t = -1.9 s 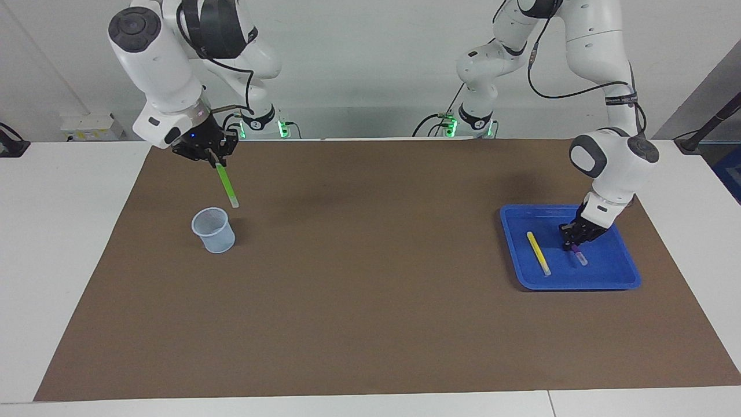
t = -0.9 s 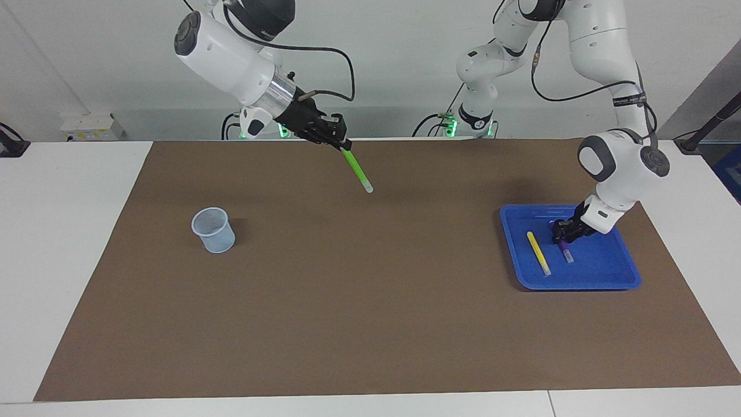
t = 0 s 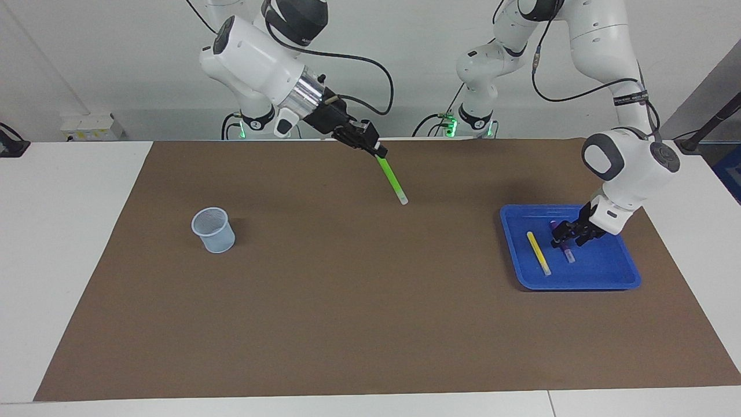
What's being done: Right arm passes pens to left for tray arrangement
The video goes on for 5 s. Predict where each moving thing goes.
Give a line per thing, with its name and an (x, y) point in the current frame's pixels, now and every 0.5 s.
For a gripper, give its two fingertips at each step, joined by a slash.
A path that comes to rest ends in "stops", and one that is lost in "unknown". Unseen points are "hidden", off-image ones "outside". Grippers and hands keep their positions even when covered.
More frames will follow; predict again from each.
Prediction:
green pen: (391, 180) (402, 178) (402, 180) (402, 180) (402, 181) (398, 184) (410, 178) (409, 179) (409, 180) (410, 181) (415, 178)
robot's left gripper: (555, 247)/(577, 245) (545, 255)/(564, 251) (519, 259)/(527, 252) (506, 254)/(502, 245) (474, 232)/(470, 223) (440, 212)/(439, 206) (403, 197)/(406, 193) (406, 199)/(407, 196) (408, 198)/(409, 196) stops
robot's right gripper: (380, 155)/(385, 155) (393, 153)/(397, 153) (392, 155)/(396, 155) (392, 155)/(396, 156) (391, 156)/(396, 156) (389, 159)/(393, 159) (401, 153)/(405, 153) (400, 154)/(404, 154) (401, 153)/(405, 153) (402, 152)/(407, 152) (381, 153)/(403, 153)

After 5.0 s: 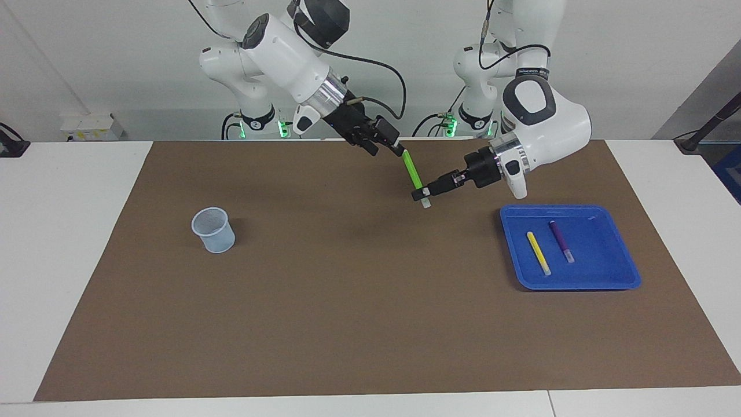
green pen: (416, 178) (441, 174) (468, 178) (501, 182) (533, 186) (559, 190) (578, 196) (588, 207) (592, 218) (594, 226) (593, 235)
robot's left gripper: (414, 197)/(415, 197) (438, 192)/(440, 192) (463, 194)/(467, 195) (495, 198)/(499, 199) (529, 200)/(535, 201) (557, 202)/(563, 203) (574, 209)/(580, 210) (583, 221)/(589, 222) (591, 233)/(597, 234) (593, 242)/(599, 243) (593, 250)/(598, 250)
robot's right gripper: (378, 153)/(401, 153) (319, 170)/(351, 167) (259, 185)/(296, 180) (225, 166)/(265, 162) (210, 122)/(251, 118) (207, 144)/(249, 140) (196, 157)/(238, 152) (197, 156)/(239, 151) (185, 157)/(229, 154) (173, 146)/(215, 144) (172, 144)/(215, 142)

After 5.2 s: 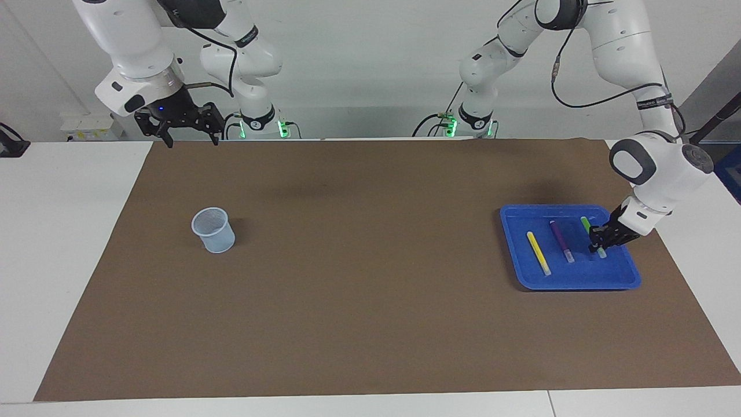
robot's left gripper: (593, 251)/(598, 251) (592, 254)/(598, 254) (594, 254)/(599, 254) (593, 254)/(601, 254) (589, 254)/(608, 253) (592, 251)/(615, 251) (601, 243)/(631, 244) (608, 233)/(642, 233) (595, 225)/(631, 224) (573, 200)/(612, 199) (552, 191)/(593, 188)
robot's right gripper: (172, 144)/(215, 142) (165, 144)/(207, 143) (149, 145)/(191, 146) (151, 146)/(194, 146) (161, 151)/(204, 150) (157, 157)/(200, 156) (155, 152)/(198, 151) (148, 139)/(192, 138) (158, 153)/(200, 152) (159, 164)/(200, 164) (154, 159)/(195, 159)

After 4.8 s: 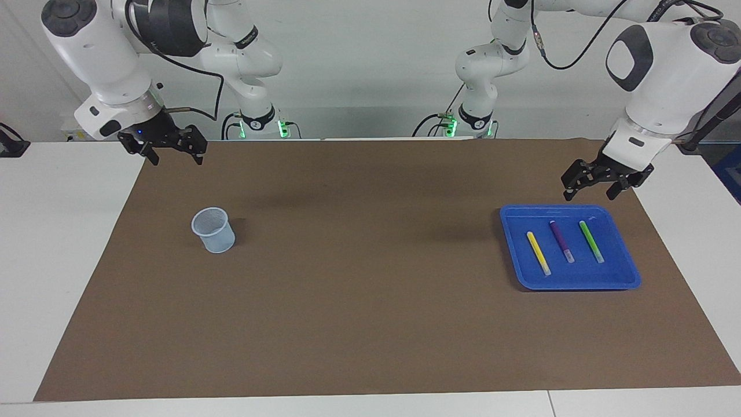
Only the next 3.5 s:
robot's left gripper: (564, 195)/(605, 193) (559, 185)/(601, 181) (581, 173)/(623, 169) (577, 165)/(619, 163) (570, 155)/(613, 154) stops

